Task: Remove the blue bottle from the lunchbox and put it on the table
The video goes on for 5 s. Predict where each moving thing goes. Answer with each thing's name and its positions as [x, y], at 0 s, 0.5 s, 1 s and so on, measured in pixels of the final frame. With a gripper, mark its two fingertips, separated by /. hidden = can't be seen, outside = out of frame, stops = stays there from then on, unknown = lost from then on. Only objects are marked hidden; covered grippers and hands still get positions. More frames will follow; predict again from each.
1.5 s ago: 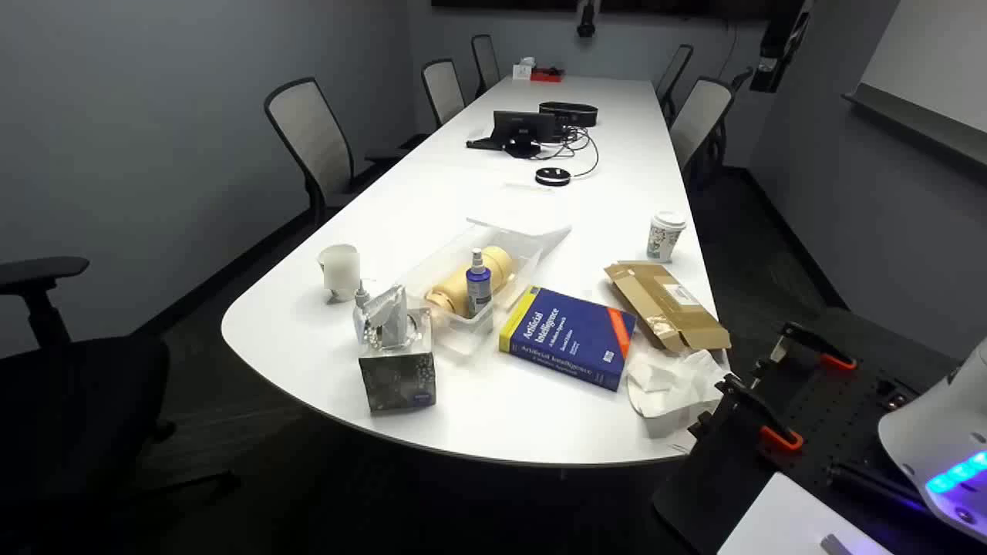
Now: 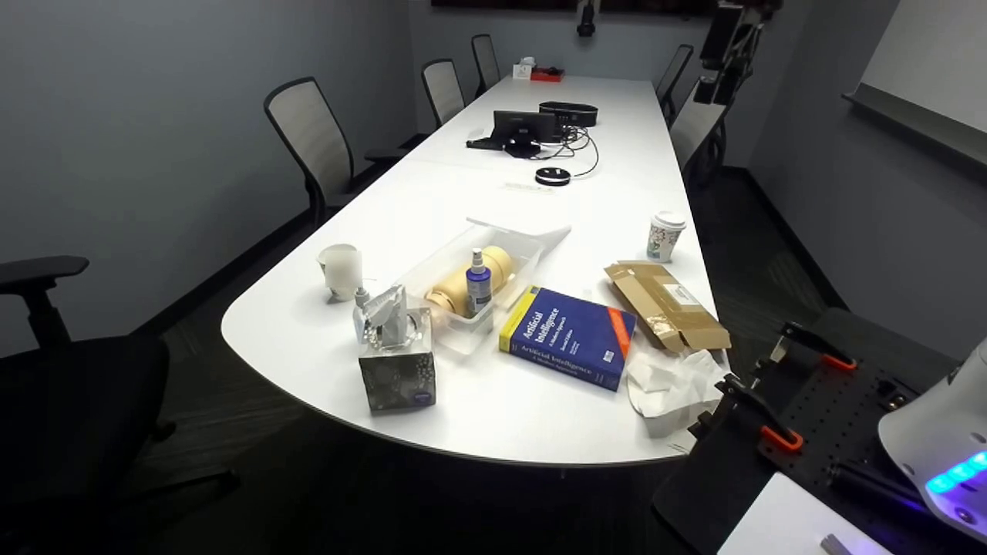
blue spray bottle: [480, 287] [480, 287] [480, 287] [480, 287] [480, 287] [480, 287] [480, 285] [480, 285] [481, 273] [497, 217] [540, 198]
gripper: [718, 103]/[701, 102] [630, 139]/[594, 143] [558, 187]/[521, 196] [509, 226]/[472, 240] [496, 254]/[461, 270] [499, 254]/[464, 270] [488, 262]/[466, 271] [482, 263]/[471, 268] [483, 255]/[471, 258] [500, 191]/[488, 192] [545, 168]/[533, 169]

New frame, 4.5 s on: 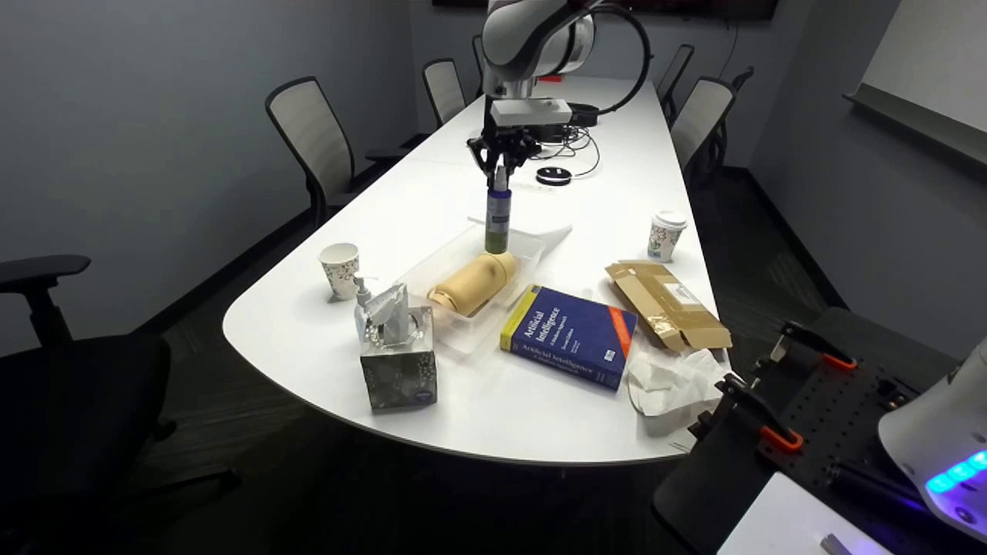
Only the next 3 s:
blue spray bottle: [498, 213] [543, 197] [564, 218] [583, 242] [581, 250] [578, 259] [578, 261]
gripper: [503, 186]/[491, 187] [548, 171]/[536, 171] [582, 196]/[569, 195] [594, 220]/[582, 219] [592, 227]/[580, 226] [600, 228]/[572, 224] [597, 207]/[557, 202]

